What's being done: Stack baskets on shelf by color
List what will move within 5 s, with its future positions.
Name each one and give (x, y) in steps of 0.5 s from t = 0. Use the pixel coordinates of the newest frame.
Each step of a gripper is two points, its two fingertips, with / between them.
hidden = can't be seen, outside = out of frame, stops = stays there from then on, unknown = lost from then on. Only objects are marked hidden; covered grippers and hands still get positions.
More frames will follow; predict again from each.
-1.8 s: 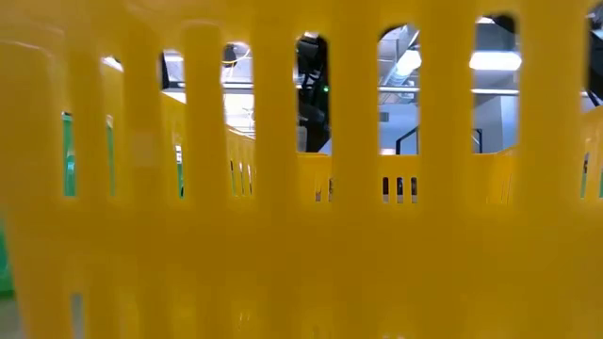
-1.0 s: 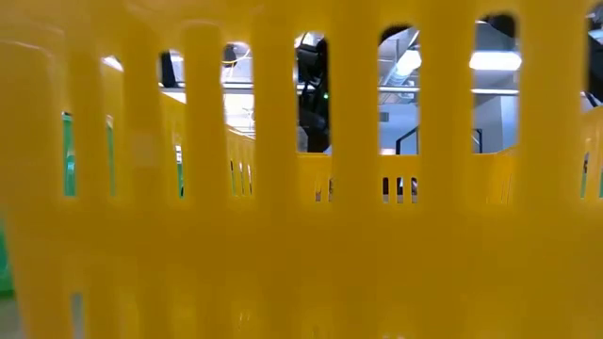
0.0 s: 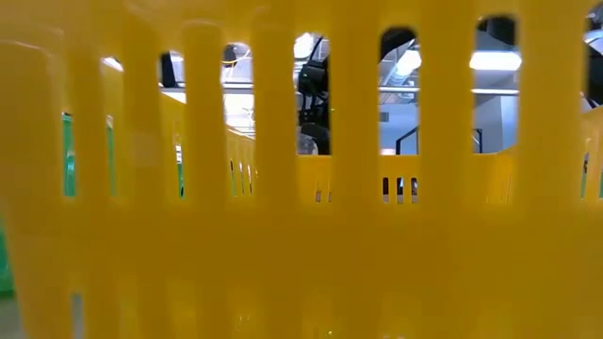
left gripper: outside outside outside outside outside (146, 152)/(183, 157) (147, 160)/(185, 165) (158, 166)/(200, 167) (166, 167)/(207, 167) (174, 168)/(200, 168) (182, 169)/(191, 169)
right gripper: (322, 186)/(332, 186) (305, 136)/(312, 136) outside outside outside outside outside outside outside outside outside

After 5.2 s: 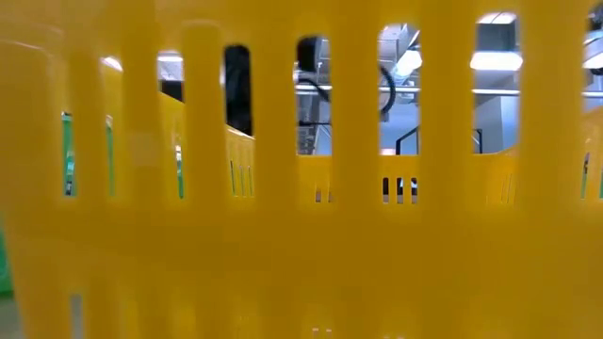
green slotted plastic basket: (217, 171) (268, 90) (265, 54) (271, 82) (257, 110) (256, 121) (257, 141) stops
left gripper: (202, 156)/(209, 156) (261, 68)/(268, 68) (257, 39)/(263, 39) (250, 85)/(255, 83) (233, 109)/(236, 108) (225, 120)/(229, 120) (229, 137)/(234, 137) (226, 139)/(231, 139) (224, 139)/(229, 139) stops

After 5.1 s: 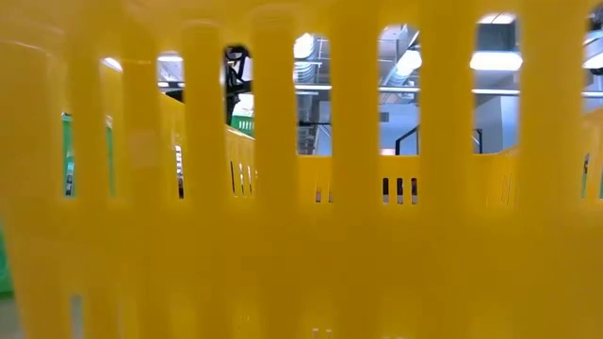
green slotted plastic basket: (256, 142) (258, 144) (255, 160) (251, 179) stops
left gripper: (222, 137)/(227, 137) (225, 137)/(231, 137) (230, 135)/(236, 135) (244, 134)/(250, 134) (257, 139)/(266, 137) (255, 141)/(266, 139) (245, 154)/(258, 154) (247, 155)/(259, 155) (251, 154)/(262, 154) (255, 154)/(265, 154) (256, 156)/(265, 156)

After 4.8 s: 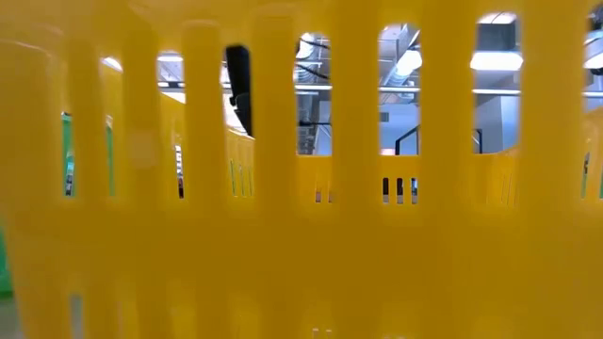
left gripper: (257, 153)/(267, 153) (254, 159)/(263, 159) (250, 164)/(259, 164) (247, 166)/(256, 166) (248, 164)/(258, 164) (251, 159)/(260, 159) (252, 156)/(262, 156) (253, 155)/(262, 155) (255, 152)/(264, 152) outside outside

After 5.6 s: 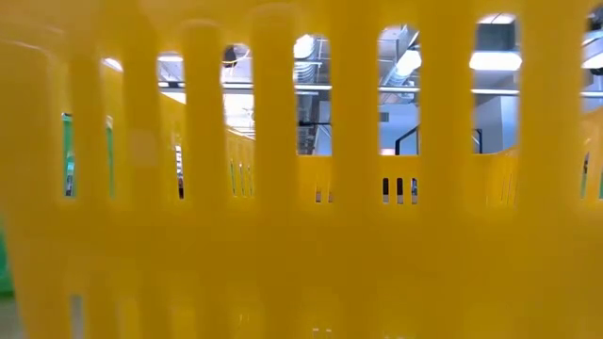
right gripper: outside (300, 80)/(306, 82) (293, 105)/(299, 106) (289, 109)/(295, 111) (287, 115)/(293, 117) (288, 126)/(295, 128) (290, 139)/(298, 141) (291, 144)/(299, 146) (287, 129)/(295, 130) (292, 138)/(301, 138) (291, 151)/(301, 152)

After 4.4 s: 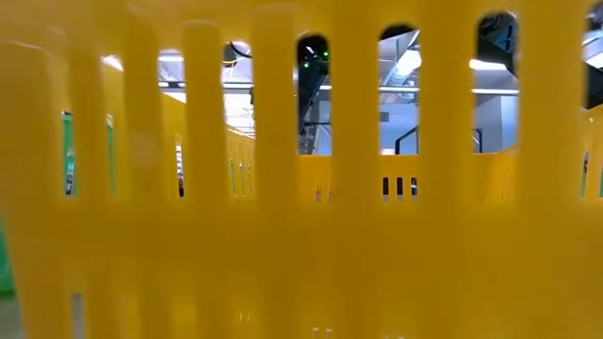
right gripper: (292, 135)/(301, 135) (291, 153)/(301, 153) (292, 146)/(301, 147) (292, 141)/(301, 142) (295, 137)/(303, 137) (286, 121)/(294, 122) (286, 129)/(294, 131) (285, 144)/(293, 146) outside (363, 52)/(377, 45) (357, 83)/(399, 87)

